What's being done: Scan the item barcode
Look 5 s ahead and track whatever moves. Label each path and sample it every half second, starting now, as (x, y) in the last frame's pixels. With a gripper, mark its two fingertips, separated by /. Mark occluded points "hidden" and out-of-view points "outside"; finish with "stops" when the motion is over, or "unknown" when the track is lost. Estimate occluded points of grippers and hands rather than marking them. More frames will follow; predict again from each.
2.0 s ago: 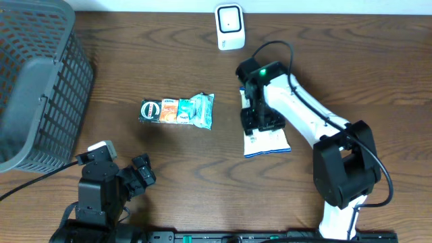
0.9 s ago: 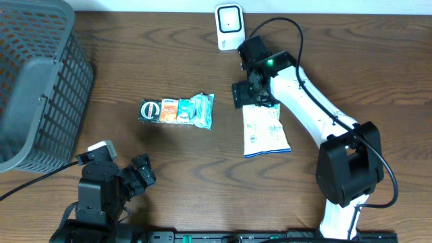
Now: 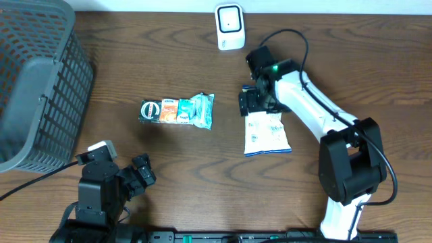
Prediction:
white snack bag: (265, 121) (265, 121) (265, 121) (265, 121) (265, 121) (264, 121) (261, 121) (259, 121) (256, 119) (254, 118) (253, 117)
robot's right gripper: (245, 110)/(276, 108) (260, 93)/(292, 95) (263, 101)/(290, 106) (273, 101)/(302, 104) (275, 100)/(301, 105) (278, 103)/(303, 109) (265, 113)/(287, 118) (263, 121)/(267, 122) (260, 118)/(260, 118) (258, 110)/(258, 110) (259, 111)/(259, 111)

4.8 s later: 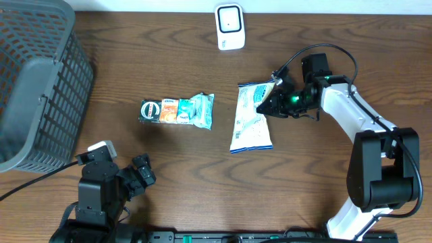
white snack bag: (252, 117) (254, 118) (255, 118) (255, 118) (246, 119) (240, 117) (240, 117) (240, 117) (238, 113) (236, 103) (243, 80)
robot's right gripper: (258, 110)/(258, 110) (258, 111)/(263, 112) (254, 110)/(270, 114) (251, 113)/(272, 117) (250, 118)/(251, 118) (243, 106)/(243, 106) (246, 110)/(263, 115) (237, 115)/(257, 117) (237, 118)/(238, 118) (235, 105)/(235, 105) (240, 82)/(240, 82)

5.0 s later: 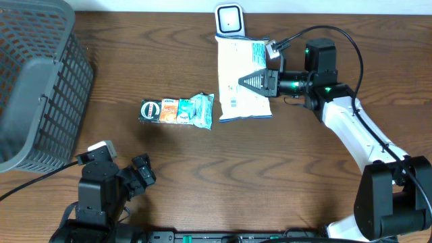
white snack bag: (243, 78) (236, 67) (233, 54) (230, 52) (226, 54) (227, 58) (228, 58) (229, 59) stops
robot's right gripper: (240, 81)/(240, 81) (232, 73)/(232, 73) (230, 60)/(230, 60) (228, 59)/(228, 59) (222, 60)/(222, 60) (223, 65)/(223, 65) stops

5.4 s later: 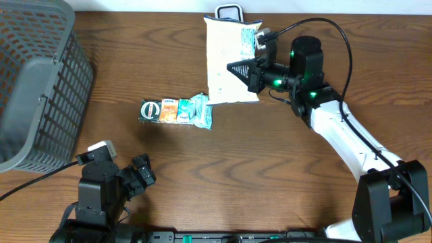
white snack bag: (232, 61) (252, 71) (268, 77) (261, 90) (240, 110) (236, 115) (236, 116) (236, 116) (234, 116) (240, 115) (253, 113)
robot's right gripper: (228, 66)/(228, 66) (248, 83)/(248, 83) (273, 79)/(273, 79) (264, 97)/(265, 97) (224, 114)/(247, 97) (220, 100)/(247, 84) (235, 93)/(260, 85) (235, 100)/(256, 94) (230, 114)/(248, 109) (236, 115)/(239, 114) (263, 111)/(263, 111)

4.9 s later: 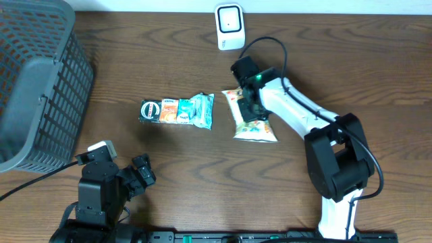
white snack bag: (250, 114) (259, 112) (257, 112) (253, 106) (245, 77) (233, 29) (230, 17) (249, 21) (300, 35) (351, 49) (401, 80)
robot's right gripper: (256, 114)/(256, 114) (249, 114)/(276, 106) (245, 117)/(273, 110) (259, 114)/(259, 114) (246, 75)/(246, 75) (233, 21)/(234, 21) (229, 3)/(229, 3) (233, 20)/(234, 20) (239, 13)/(239, 13) (347, 27)/(348, 27) (391, 74)/(424, 81)

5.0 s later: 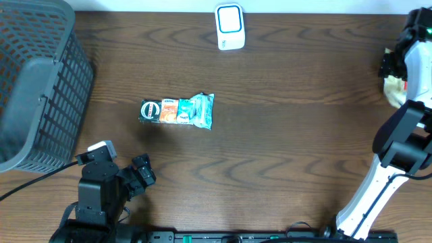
teal crinkled wipes packet: (202, 111) (202, 111) (202, 111) (202, 111) (202, 111) (202, 111) (209, 113) (239, 116) (249, 113) stops
robot's right gripper: (391, 74)/(424, 81) (333, 36)/(358, 46) (245, 69)/(268, 71) (217, 90)/(227, 90) (193, 110)/(204, 108) (193, 106)/(204, 104) (202, 117)/(209, 116) (244, 118)/(253, 117) (233, 108)/(259, 104) (224, 115)/(249, 109) (228, 113)/(252, 106)

